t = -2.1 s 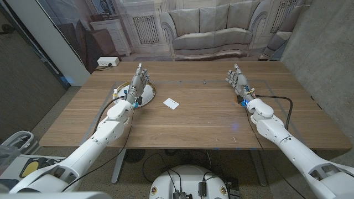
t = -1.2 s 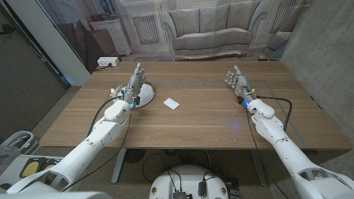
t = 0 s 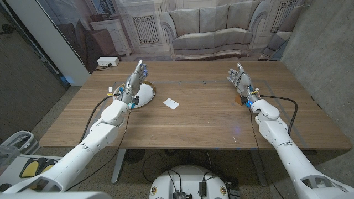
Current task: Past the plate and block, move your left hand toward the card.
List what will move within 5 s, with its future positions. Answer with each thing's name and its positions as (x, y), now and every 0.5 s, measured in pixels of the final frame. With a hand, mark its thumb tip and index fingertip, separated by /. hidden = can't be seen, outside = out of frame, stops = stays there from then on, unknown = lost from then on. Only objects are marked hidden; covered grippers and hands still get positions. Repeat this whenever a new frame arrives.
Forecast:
left robot hand: (141, 60)/(145, 65) (141, 62)/(145, 65) (141, 63)/(145, 65) (142, 65)/(145, 66) (146, 67)/(148, 67) (153, 68)/(150, 66) (158, 70)/(153, 67) (163, 73)/(155, 68) (167, 75)/(157, 68) (170, 77)/(159, 69) (172, 78)/(161, 70)
right robot hand: (239, 63)/(230, 69) (241, 63)/(232, 69) (243, 64)/(235, 69) (246, 62)/(237, 68) (249, 60)/(241, 66) (252, 61)/(242, 67) (252, 62)/(242, 68) (253, 63)/(243, 69) stops

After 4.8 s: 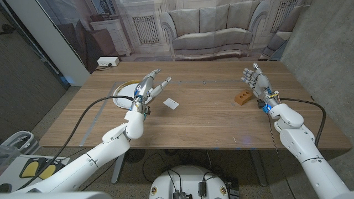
left robot hand: (171, 78)/(160, 70) (173, 79)/(161, 70) (174, 80)/(163, 71) (176, 82)/(165, 72) (178, 83)/(166, 73) (180, 85)/(168, 75) (180, 87)/(169, 77) (180, 89)/(169, 79) (180, 91)/(170, 82) (181, 93)/(171, 84) (182, 96)/(173, 87)

